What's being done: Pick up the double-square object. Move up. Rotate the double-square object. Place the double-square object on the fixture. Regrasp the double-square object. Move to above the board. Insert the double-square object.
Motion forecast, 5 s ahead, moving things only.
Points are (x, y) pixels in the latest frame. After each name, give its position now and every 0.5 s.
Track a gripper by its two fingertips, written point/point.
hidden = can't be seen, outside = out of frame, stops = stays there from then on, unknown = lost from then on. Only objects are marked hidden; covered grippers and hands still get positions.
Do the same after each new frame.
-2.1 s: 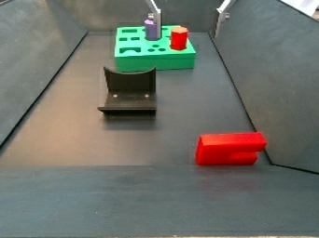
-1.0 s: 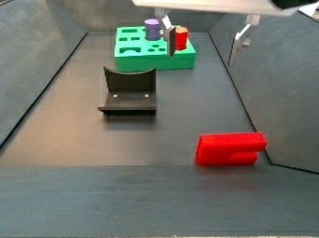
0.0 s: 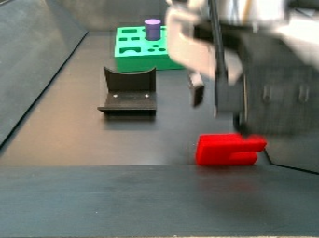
red double-square object: (229, 149) (229, 149) (229, 149) (229, 149) (228, 143) (227, 137) (226, 130) (224, 115) (223, 98) (219, 73) (218, 63)
gripper: (198, 105)/(242, 131) (202, 127)/(231, 159) (203, 130)/(224, 163) (202, 128)/(218, 161) (201, 130)/(215, 161) (208, 136)/(215, 150) (207, 133)/(213, 147) (208, 127)/(214, 140) (209, 108)/(215, 121) (201, 72)/(207, 82) (204, 72)/(204, 82)

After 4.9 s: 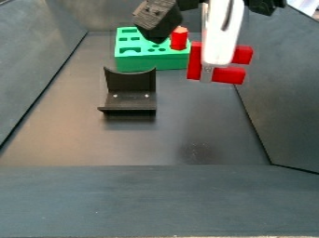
red double-square object: (218, 63) (218, 64) (217, 66) (216, 68) (213, 68) (210, 80) (206, 99) (203, 109) stops
gripper: (204, 72)/(204, 82) (207, 73)/(201, 81) (210, 74)/(198, 80) (212, 75)/(196, 79) (213, 77)/(195, 77) (212, 87)/(194, 87) (207, 106)/(191, 106) (214, 113)/(179, 114) (218, 99)/(181, 98) (223, 78)/(183, 78) (221, 76)/(186, 84)

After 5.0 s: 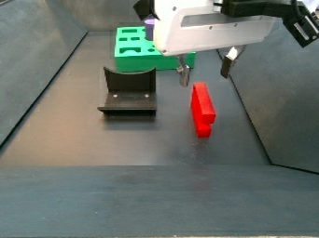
gripper: (221, 76)/(186, 84) (215, 74)/(191, 88) (209, 71)/(198, 91) (202, 70)/(205, 93) (196, 70)/(213, 93) (190, 72)/(219, 91) (186, 74)/(223, 88) (183, 77)/(225, 84) (183, 80)/(224, 82) (183, 96)/(221, 97) (181, 110)/(217, 111)

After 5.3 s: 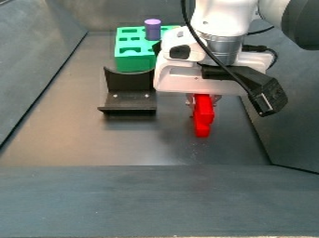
red double-square object: (203, 110) (205, 98) (209, 77) (215, 53) (222, 19) (188, 8) (159, 2) (138, 7) (129, 17) (126, 21) (127, 41)
gripper: (187, 113)/(209, 114) (191, 103)/(208, 104) (193, 88)/(211, 89) (196, 64)/(216, 65) (200, 38)/(222, 39) (173, 18)/(195, 22) (147, 8)/(169, 13) (128, 4)/(150, 9) (115, 23)/(135, 26) (118, 22)/(137, 22) (119, 33)/(138, 33)

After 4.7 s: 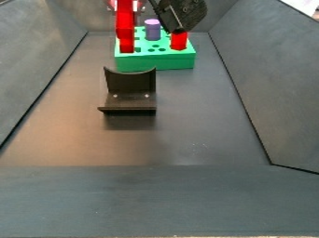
red double-square object: (125, 23) (128, 54) (128, 80) stops
gripper: (117, 21)/(136, 22) (120, 47)/(138, 47) (120, 77)/(136, 77) (120, 79)/(136, 79) (108, 71)/(144, 71) (102, 42)/(142, 42) (104, 7)/(145, 6) (104, 8)/(146, 5) (104, 11)/(146, 7) (105, 10)/(148, 7) (105, 8)/(150, 6)

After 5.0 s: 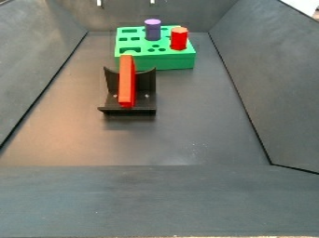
red double-square object: (127, 81) (127, 81) (127, 81) (127, 81) (127, 81) (128, 81) (130, 75) (130, 52) (130, 28) (132, 6) hidden
gripper: (105, 8)/(150, 6) (106, 7)/(151, 4) (105, 11)/(150, 8) (111, 45)/(152, 42) (113, 68)/(151, 66) (113, 81)/(149, 79) (125, 85)/(141, 84) (124, 61)/(141, 61) (124, 35)/(143, 34) (125, 4)/(146, 3) outside

